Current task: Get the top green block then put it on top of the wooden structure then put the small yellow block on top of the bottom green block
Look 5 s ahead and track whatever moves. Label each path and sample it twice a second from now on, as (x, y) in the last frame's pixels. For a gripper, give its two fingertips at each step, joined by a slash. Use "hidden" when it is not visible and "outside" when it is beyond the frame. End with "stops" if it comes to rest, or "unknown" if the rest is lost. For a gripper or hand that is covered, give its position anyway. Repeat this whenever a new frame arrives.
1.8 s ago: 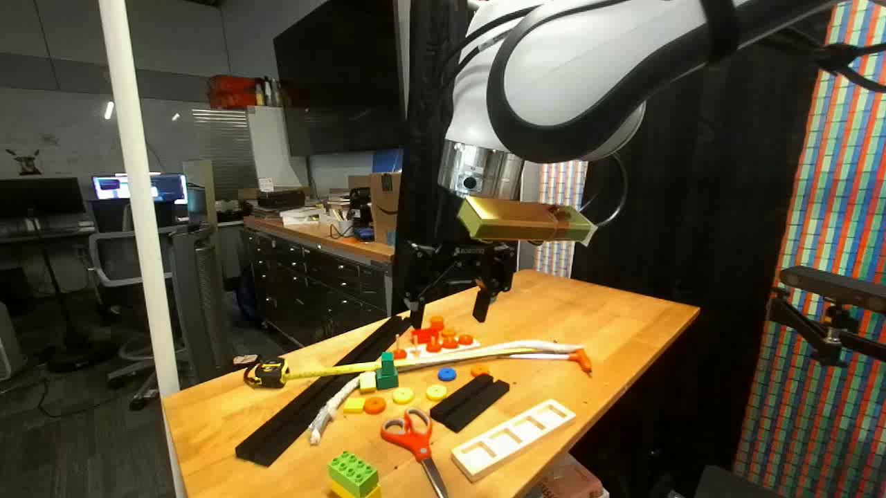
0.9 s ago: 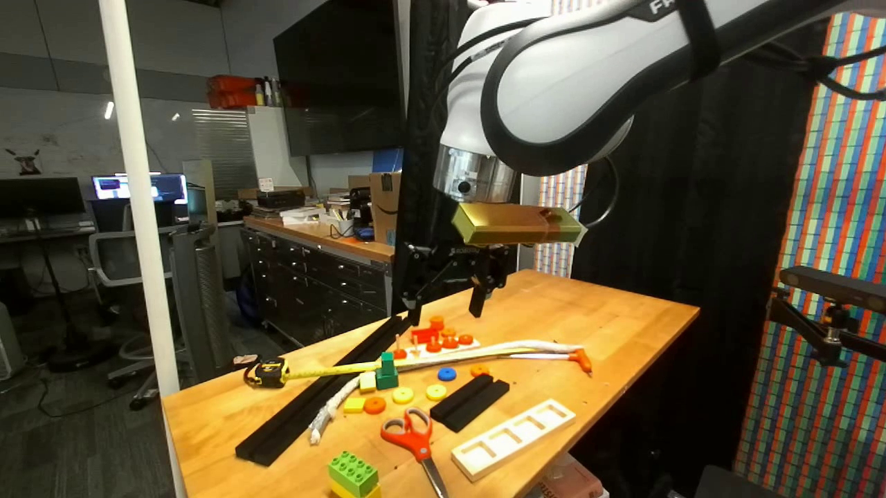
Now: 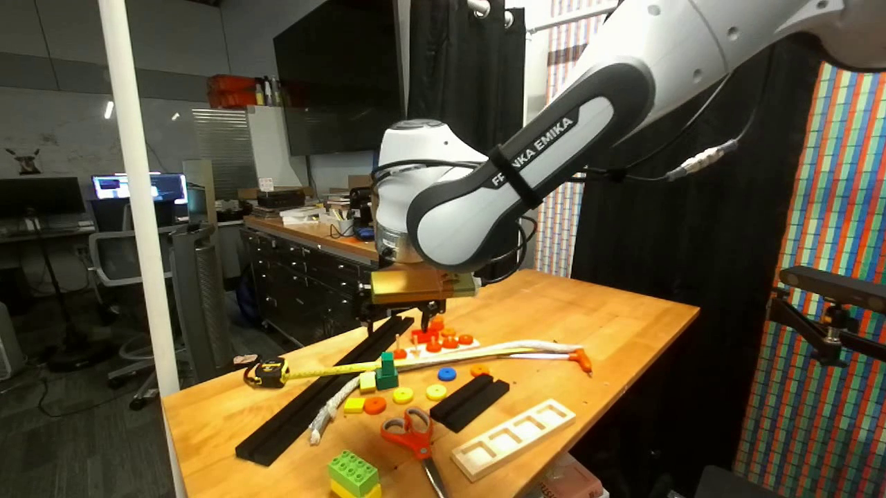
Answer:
small green block: (388, 364) (388, 364) (388, 364) (388, 364) (388, 364) (388, 364) (388, 363) (400, 320) (451, 297) (489, 320) (522, 361)
gripper: (421, 328)/(372, 334) (403, 337)/(357, 341) (407, 350)/(362, 353) (407, 358)/(362, 360) (408, 357)/(364, 360) (407, 361)/(374, 363) (396, 362)/(383, 363) (406, 322)/(394, 323) (460, 295)/(447, 297) (496, 321)/(481, 323) (528, 367)/(514, 371)

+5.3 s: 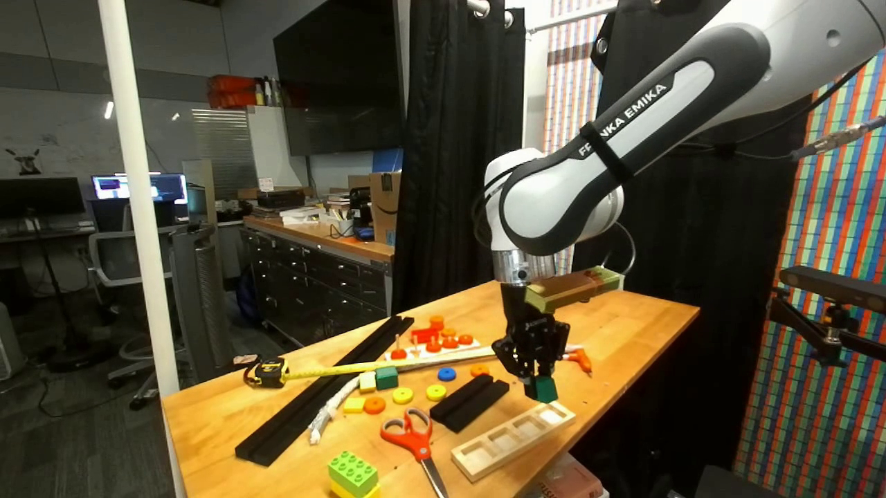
small green block: (544, 389) (545, 393) (555, 398) (556, 404) (556, 407) (555, 407) stops
gripper: (545, 390)/(533, 396) (544, 393)/(534, 399) (553, 398)/(544, 404) (554, 402)/(545, 408) (554, 407)/(545, 413) (553, 406)/(544, 412) (549, 404)/(541, 410) (553, 399)/(532, 412) (548, 385)/(517, 402) (492, 348)/(457, 366) (454, 341)/(419, 362)

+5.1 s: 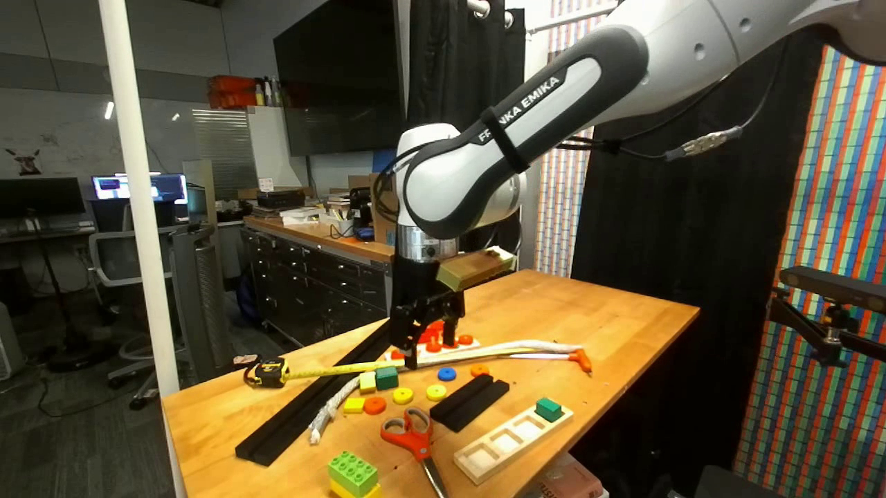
small yellow block: (354, 405) (354, 405) (354, 405) (354, 405) (354, 405) (353, 405) (352, 406) (349, 408) (348, 398) (346, 386) (346, 374)
gripper: (448, 344)/(413, 366) (416, 374)/(386, 398) (398, 379)/(372, 403) (381, 388)/(358, 413) (370, 397)/(350, 423) (362, 397)/(345, 424) (361, 397)/(345, 422) (356, 402)/(350, 413) (356, 403)/(350, 412) (353, 394)/(346, 403) (352, 368)/(342, 376)

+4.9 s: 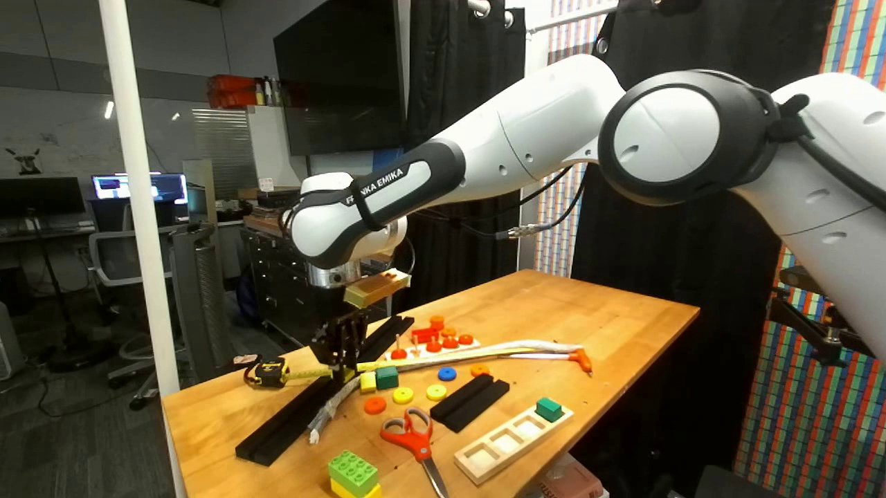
small yellow block: (345, 375) (355, 370) (365, 365) (375, 363) (381, 366) stops
gripper: (352, 371)/(341, 379) (362, 358)/(349, 364) (374, 359)/(359, 365) (384, 358)/(370, 363) (392, 364)/(377, 368) (391, 368)/(376, 373) (393, 366)/(378, 370) (410, 360)/(372, 369) (405, 339)/(361, 348) (425, 282)/(376, 291) (486, 244)/(433, 250)

